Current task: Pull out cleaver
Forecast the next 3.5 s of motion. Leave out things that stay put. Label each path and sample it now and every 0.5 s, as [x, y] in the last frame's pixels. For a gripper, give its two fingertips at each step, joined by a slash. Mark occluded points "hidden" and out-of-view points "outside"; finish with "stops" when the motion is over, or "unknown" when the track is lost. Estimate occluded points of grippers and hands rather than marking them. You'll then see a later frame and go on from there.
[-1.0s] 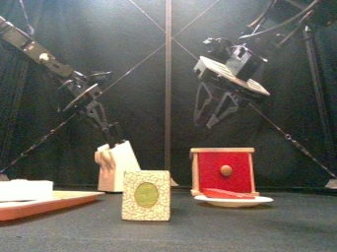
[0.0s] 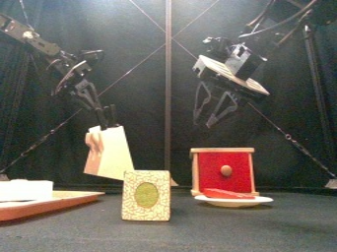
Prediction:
cleaver with black handle: [104, 138] [101, 141] [99, 137] [95, 121] [91, 100] [94, 78] [115, 60] [118, 61]
wooden knife block: [108, 152] [108, 159] [110, 164] [109, 164] stops
left gripper: [97, 114]/[102, 113] [96, 116]/[101, 115] [94, 111]/[99, 110] [88, 95]/[93, 92] [81, 74]/[86, 71] [78, 52]/[82, 49] [88, 33]/[91, 29] [85, 38]/[88, 33]

